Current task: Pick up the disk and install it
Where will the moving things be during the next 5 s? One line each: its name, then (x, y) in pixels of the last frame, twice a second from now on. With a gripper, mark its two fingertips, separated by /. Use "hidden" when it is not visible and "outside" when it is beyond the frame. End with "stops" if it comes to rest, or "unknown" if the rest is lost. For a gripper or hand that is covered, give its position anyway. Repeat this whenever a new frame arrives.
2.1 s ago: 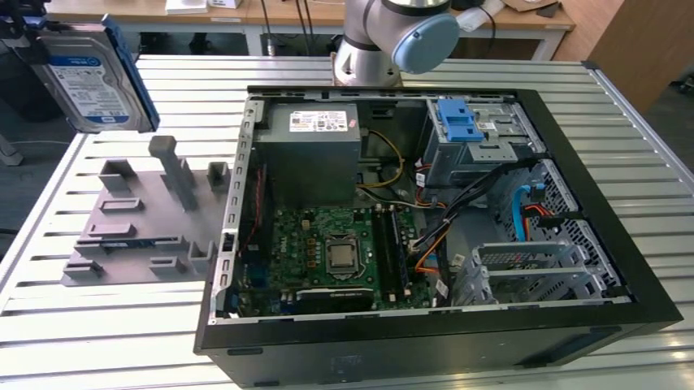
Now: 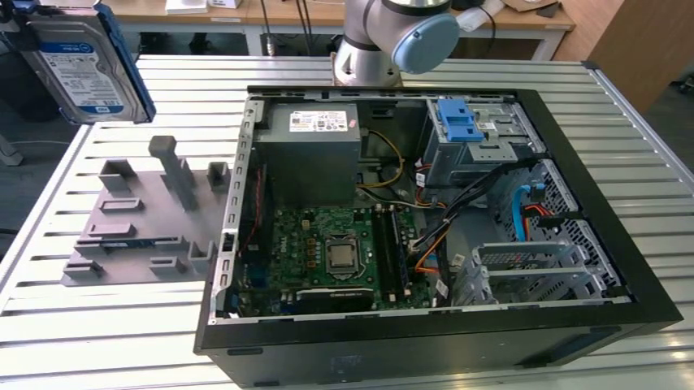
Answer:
hard drive in blue caddy: (88, 67) (86, 63) (84, 58) (82, 54) (81, 50) (79, 46) (77, 42) (75, 38) (73, 34) (72, 31) (70, 28)
robot gripper: (27, 46)/(36, 37) (24, 40)/(33, 31) (21, 35)/(29, 26) (17, 29)/(26, 21) (15, 25)/(24, 16) (12, 20)/(21, 11) (10, 15)/(18, 7) (7, 11)/(16, 3) (5, 9)/(14, 1) outside outside

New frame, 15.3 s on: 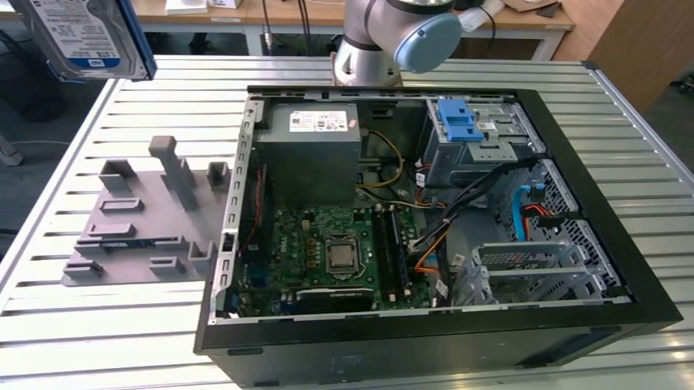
hard drive in blue caddy: (85, 15) (86, 15) (88, 15) (90, 15) (92, 15) (94, 15) (96, 15) (98, 15) (101, 15) (104, 15) (107, 15)

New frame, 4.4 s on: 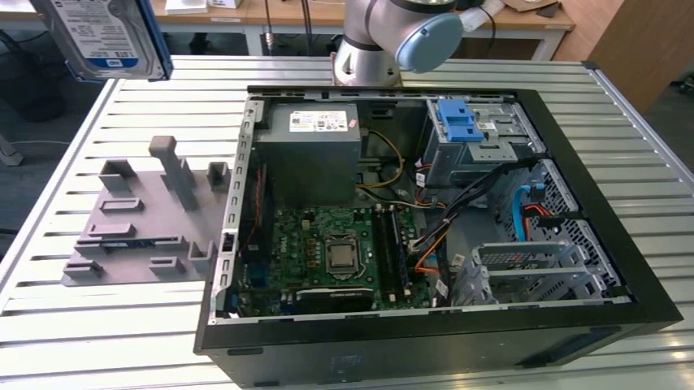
hard drive in blue caddy: (103, 15) (106, 15) (109, 15) (111, 15) (112, 15) (114, 16) (115, 19) (114, 22) (115, 23) (118, 23) (121, 23)

